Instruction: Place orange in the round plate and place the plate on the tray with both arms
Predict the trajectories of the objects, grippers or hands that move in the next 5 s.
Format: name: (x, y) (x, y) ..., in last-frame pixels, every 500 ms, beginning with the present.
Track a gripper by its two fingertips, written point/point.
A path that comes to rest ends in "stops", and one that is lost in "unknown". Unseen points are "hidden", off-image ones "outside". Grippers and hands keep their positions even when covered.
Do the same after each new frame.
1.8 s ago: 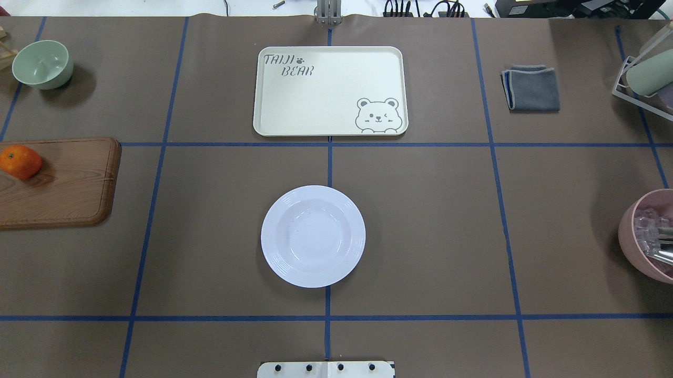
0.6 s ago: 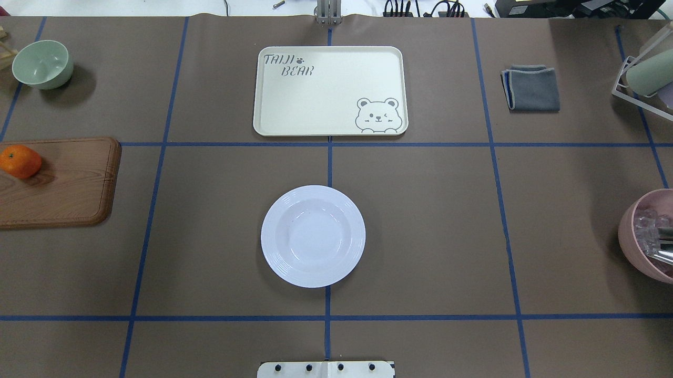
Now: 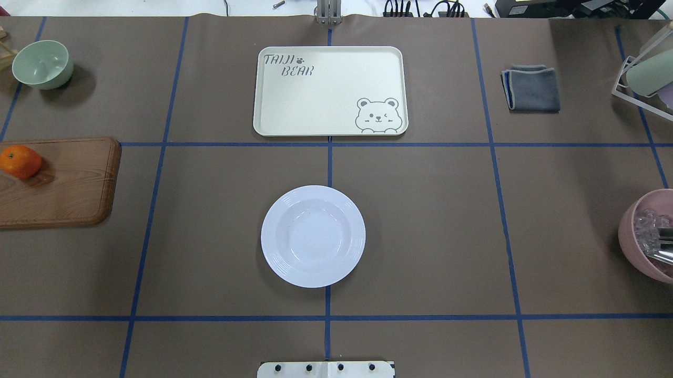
orange: (20, 162) (20, 162) (20, 162) (21, 161) (27, 159) (46, 156) (123, 151) (205, 155) (284, 195) (312, 222) (315, 227)
robot's left gripper: outside outside outside/(8, 153) outside/(31, 165) (9, 158)/(40, 169) (31, 152)/(54, 160) (81, 131)/(108, 134) (196, 155)/(226, 154) (279, 200)/(310, 198) (295, 225)/(325, 225) (295, 229)/(336, 229)
robot's right gripper: outside (623, 123)/(657, 113) (582, 132)/(619, 125) (580, 133)/(617, 126) (580, 133)/(617, 126) (580, 133)/(617, 126) (578, 131)/(615, 124) (578, 131)/(614, 123) (566, 129)/(603, 125) (561, 128)/(597, 125) (551, 123)/(588, 125)

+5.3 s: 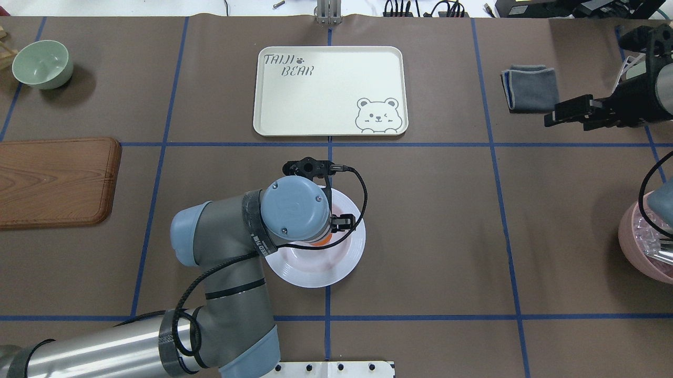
orange: (317, 229) (317, 229) (317, 229) (317, 229) (317, 229) (317, 229) (317, 229) (317, 229) (318, 227) (311, 213) (295, 188)
white round plate: (313, 236) (313, 236) (313, 236) (313, 236) (313, 236) (313, 236) (313, 236) (314, 237) (314, 235) (312, 222) (307, 200)
robot's left gripper: (295, 219)/(337, 219) (231, 172)/(274, 177) (112, 123)/(152, 137) outside outside outside outside outside outside outside outside
robot's right gripper: (540, 122)/(577, 127) (479, 132)/(515, 142) (404, 152)/(438, 169) (367, 185)/(399, 205) (340, 216)/(371, 237) (342, 244)/(373, 264) (341, 251)/(369, 271) (340, 252)/(361, 267) (347, 251)/(356, 257) (345, 227)/(351, 231) (343, 198)/(344, 200)

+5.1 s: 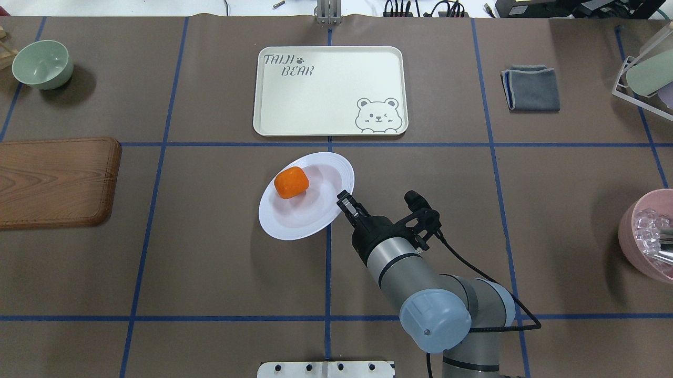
orange: (291, 183) (288, 171) (293, 138) (315, 62) (324, 50) (321, 64) (322, 68) stops
white round plate: (306, 195) (304, 177) (307, 140) (325, 68) (332, 55) (328, 71) (328, 77) stops
robot's right gripper: (342, 194)/(343, 196) (339, 173)/(340, 174) (350, 131)/(351, 132) (356, 77)/(356, 78) (352, 66)/(353, 68) (344, 79)/(351, 97) (329, 86)/(357, 112) (355, 96)/(393, 108) (435, 88)/(478, 85) (559, 69)/(601, 54) outside

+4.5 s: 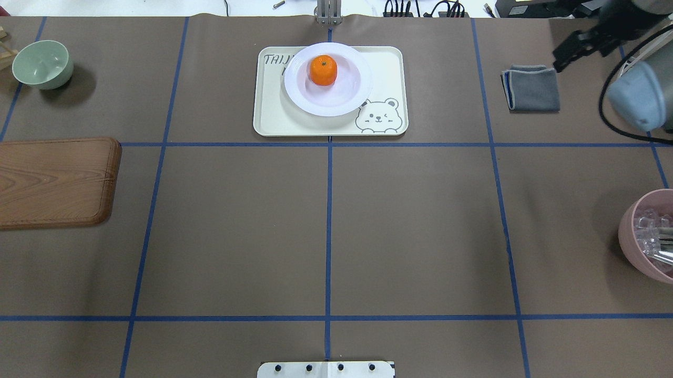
robot's right gripper: (571, 69)/(613, 53) outside outside outside outside outside outside outside stops

